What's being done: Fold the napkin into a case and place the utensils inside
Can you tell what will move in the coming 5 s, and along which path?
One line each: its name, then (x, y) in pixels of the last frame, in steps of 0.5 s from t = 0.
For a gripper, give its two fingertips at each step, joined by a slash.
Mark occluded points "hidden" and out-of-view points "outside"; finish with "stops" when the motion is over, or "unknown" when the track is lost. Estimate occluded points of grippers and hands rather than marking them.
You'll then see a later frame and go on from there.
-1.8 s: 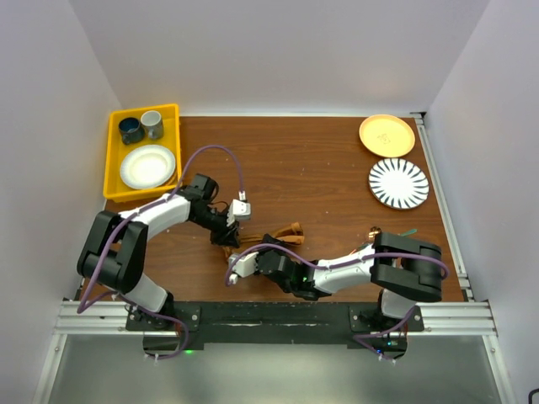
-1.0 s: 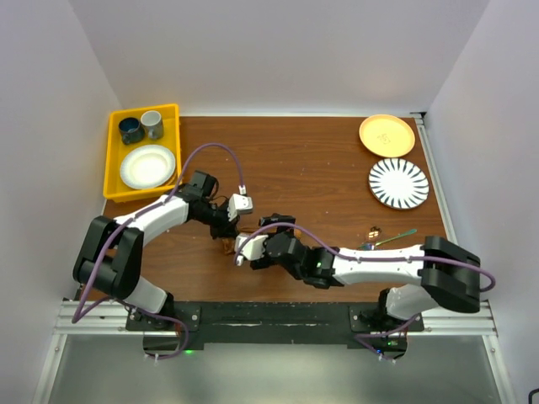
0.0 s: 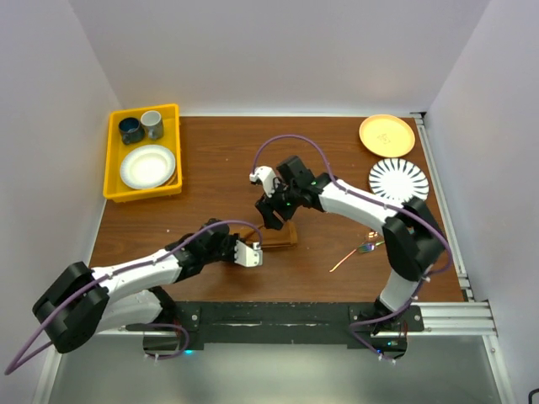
brown cloth napkin: (266, 237) (266, 239) (265, 241) (263, 242) (259, 243) (256, 241) (254, 240) (254, 240) (255, 231) stops
robot's left gripper: (233, 239)/(233, 239) (234, 242)/(233, 245) (238, 242)/(237, 261) (236, 239)/(236, 241) (229, 260)/(229, 260) (237, 250)/(237, 254) (227, 228)/(227, 232) (225, 255)/(225, 257) (248, 258)/(247, 267) (238, 202)/(248, 228) (230, 188)/(245, 208)
robot's right gripper: (266, 226)/(276, 212) (266, 246)/(275, 237) (266, 246)/(276, 237) (266, 239)/(275, 229) (279, 245)/(286, 236) (273, 231)/(282, 220) (281, 235)/(289, 227) (276, 230)/(283, 222) (255, 214)/(266, 201) (272, 185)/(290, 171) (333, 202)/(357, 196)

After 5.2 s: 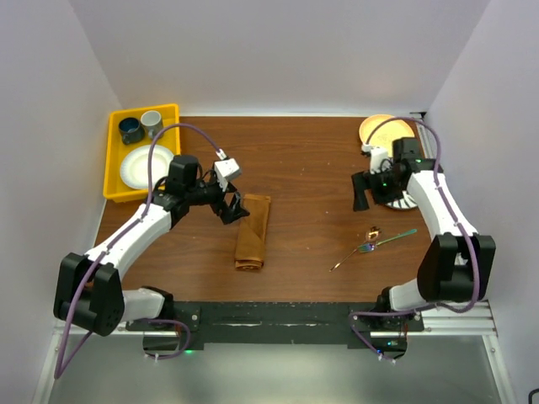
copper spoon: (355, 250) (355, 250) (355, 250) (355, 246) (356, 224) (312, 191) (276, 200) (267, 213) (264, 218) (262, 221) (259, 221)
robot's left gripper: (236, 191)/(249, 212) (242, 201)/(250, 223) (242, 208)/(248, 229) (242, 207)/(248, 228) (240, 208)/(245, 229) (229, 202)/(237, 224) (237, 172)/(242, 182) (260, 171)/(266, 182) (264, 174)/(269, 183) (268, 181)/(271, 187) (270, 185)/(270, 185)
robot's right gripper: (354, 209)/(377, 203) (368, 229)/(381, 225) (373, 232)/(381, 230) (375, 234)/(378, 234) (382, 208)/(382, 208) (324, 157)/(324, 157) (287, 174)/(287, 174) (278, 184)/(278, 184) (275, 188)/(275, 188) stops

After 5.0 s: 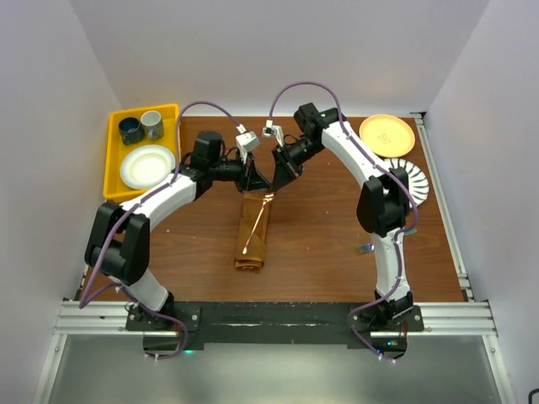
copper spoon: (259, 221) (249, 205) (250, 199) (250, 194) (250, 195) (249, 196) (249, 196) (247, 207) (246, 214) (245, 222) (245, 227)
robot's left gripper: (270, 185)/(270, 185) (252, 169)/(252, 169) (254, 162)/(254, 162) (251, 161)/(251, 161) (250, 162)/(250, 162) (251, 165)/(251, 165) (251, 164)/(251, 164) (249, 176)/(249, 176) (249, 180)/(249, 180) (247, 191)/(247, 191) (246, 198)/(246, 198)
robot's right gripper: (272, 190)/(273, 189) (283, 178)/(287, 176) (284, 194)/(288, 193) (265, 201)/(267, 201) (260, 204)/(260, 204) (261, 209)/(261, 209) stops

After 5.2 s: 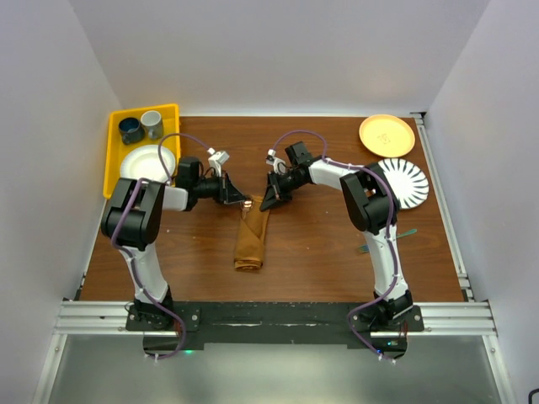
iridescent fork: (387, 241) (387, 241) (387, 241) (387, 241) (387, 241) (387, 241) (387, 241) (373, 231) (343, 205) (300, 171) (282, 179)
robot's left gripper: (246, 197)/(246, 197) (247, 197)/(247, 197) (247, 203)/(247, 203) (243, 192)/(247, 195) (239, 178)/(247, 186) (244, 182)/(249, 192) (244, 185)/(249, 194) (243, 184)/(248, 193) (237, 166)/(246, 175) (272, 181)/(279, 186) (279, 192)/(285, 196)
robot's right gripper: (261, 210)/(261, 210) (261, 210)/(261, 210) (261, 210)/(261, 210) (261, 210)/(261, 210) (264, 199)/(273, 195) (371, 234)/(379, 218) (388, 245)/(387, 227) (384, 240)/(384, 239) (344, 175)/(345, 174) (294, 172)/(295, 172) (280, 178)/(280, 178)

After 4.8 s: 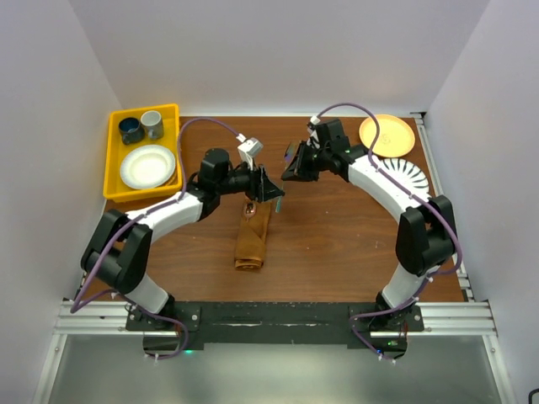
iridescent fork: (285, 178) (279, 181) (273, 192) (271, 194) stops
robot's left gripper: (277, 187)/(284, 193) (281, 195)/(281, 195) (279, 204)/(279, 204) (278, 206)/(278, 206) stops
robot's right gripper: (284, 177)/(284, 177) (276, 181)/(279, 182) (279, 156)/(295, 157) (276, 153)/(281, 151) (276, 154)/(279, 152) stops

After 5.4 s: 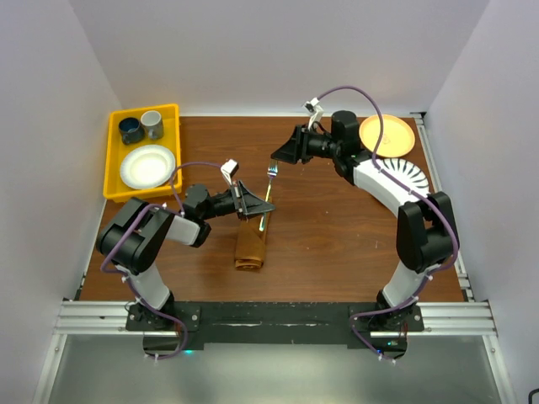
robot's left gripper: (274, 207)/(274, 207) (274, 207)/(274, 207) (274, 208)/(274, 208) (274, 207)/(274, 207) (258, 206)/(259, 202) (239, 202)/(240, 193) (238, 200)/(238, 198) (238, 200)/(239, 199) (235, 191)/(238, 193) (237, 176)/(239, 177) (245, 198)/(251, 200)
robot's right gripper: (271, 156)/(277, 154) (272, 156)/(275, 155) (272, 161)/(275, 160) (271, 162)/(272, 162) (273, 165)/(273, 165) (277, 170)/(277, 170) (283, 157)/(283, 157) (283, 160)/(283, 160) (282, 167)/(282, 167) stops

